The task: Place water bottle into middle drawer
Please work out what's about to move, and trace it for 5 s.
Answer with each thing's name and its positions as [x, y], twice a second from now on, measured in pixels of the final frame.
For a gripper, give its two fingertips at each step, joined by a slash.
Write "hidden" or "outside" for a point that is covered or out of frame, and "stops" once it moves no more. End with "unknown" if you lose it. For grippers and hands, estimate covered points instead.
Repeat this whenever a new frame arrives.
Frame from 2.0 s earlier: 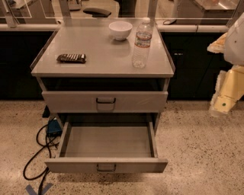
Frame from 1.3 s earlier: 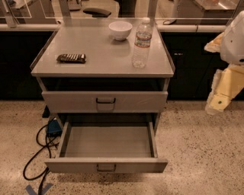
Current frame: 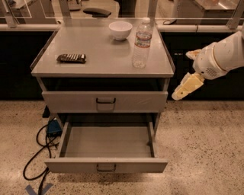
robot gripper: [175, 97]/[187, 54] [173, 96]/[187, 53] [165, 89]/[177, 47] [156, 69]/[170, 30] [150, 51]/[166, 14] [140, 51]/[153, 21] [138, 53]/[148, 25] [136, 53]/[147, 25] [135, 51]/[144, 27] [134, 48]/[141, 30] [133, 46]/[140, 31]

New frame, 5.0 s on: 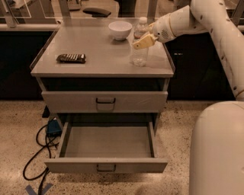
clear plastic water bottle: [141, 43] [147, 44] [155, 45] [165, 53] [167, 63] [159, 70] [143, 87] [126, 106] [127, 106] [138, 95] [143, 88]
robot gripper: [133, 46]/[140, 31] [139, 48]/[146, 32] [146, 51]/[154, 31] [155, 60]/[165, 38] [156, 69]/[166, 47] [147, 77]/[158, 55] [130, 95]/[142, 74] [113, 115]/[124, 94] [115, 113]/[124, 94] [126, 102]/[134, 83] [133, 93]/[140, 77]

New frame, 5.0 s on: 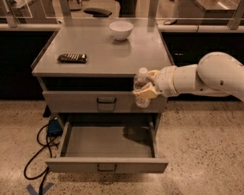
clear plastic water bottle: [143, 88] [139, 84] [138, 88] [135, 114] [127, 142] [126, 140] [126, 137] [124, 137] [123, 136] [121, 137] [119, 138]
robot gripper: [133, 93]/[140, 77] [130, 89]/[136, 73] [129, 93]/[136, 77] [126, 118]/[132, 103] [119, 144]/[125, 131] [118, 142]/[124, 129] [118, 139]/[124, 127] [116, 138]/[123, 127] [115, 137]/[122, 127] [113, 137]/[120, 127] [112, 139]/[118, 129]

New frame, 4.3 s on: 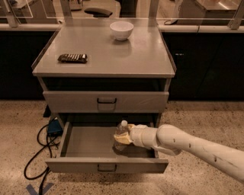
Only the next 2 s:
clear plastic water bottle: [122, 136] [120, 138] [118, 140] stops
robot gripper: [114, 137]/[121, 127] [112, 138]/[119, 129] [110, 140]/[117, 130] stops

